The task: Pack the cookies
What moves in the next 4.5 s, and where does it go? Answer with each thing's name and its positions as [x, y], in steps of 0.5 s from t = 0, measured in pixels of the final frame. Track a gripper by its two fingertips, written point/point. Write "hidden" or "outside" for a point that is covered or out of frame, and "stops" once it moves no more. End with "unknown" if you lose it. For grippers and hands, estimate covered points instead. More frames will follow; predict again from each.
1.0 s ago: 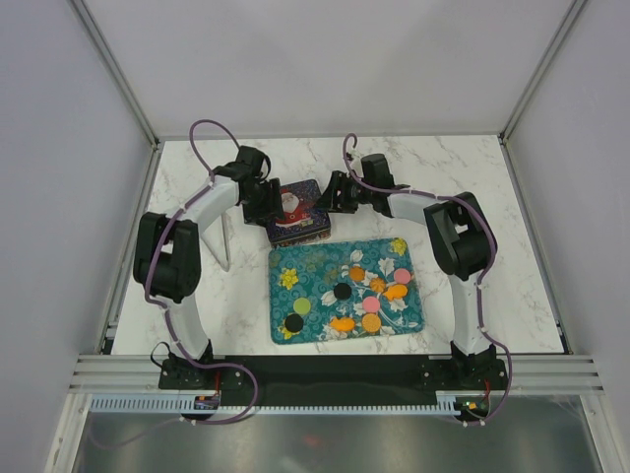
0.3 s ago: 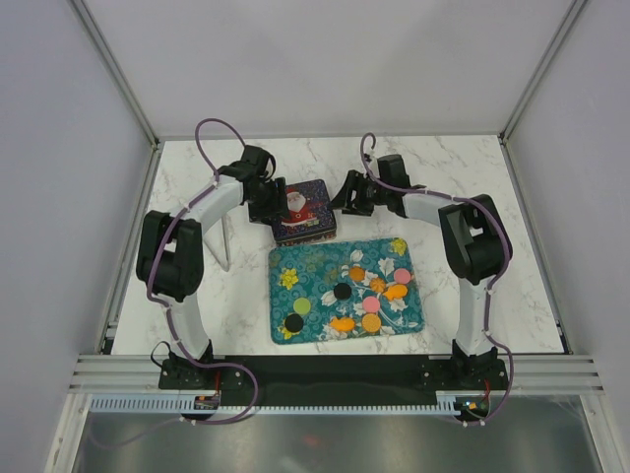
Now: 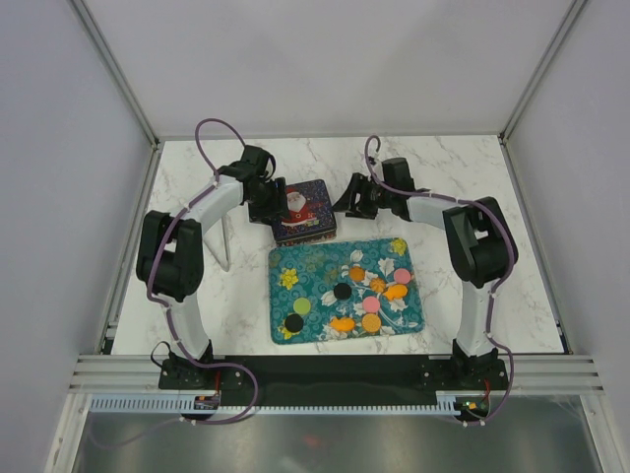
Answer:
robot's left gripper: [271, 223]/[290, 219] [271, 223]/[290, 219] [272, 223]/[291, 219] [272, 222]/[291, 219] [272, 222]/[291, 219] [272, 223]/[291, 219] [272, 223]/[292, 219] [272, 223]/[291, 220] [264, 196]/[287, 192] [238, 204]/[265, 203]
robot's right gripper: [333, 209]/[347, 214] [328, 202]/[329, 202] [317, 223]/[317, 223] [321, 211]/[321, 211] [318, 212]/[318, 212] [327, 212]/[327, 212] [315, 166]/[316, 166] [310, 174]/[311, 174] [325, 150]/[328, 155] [373, 165]/[396, 169]

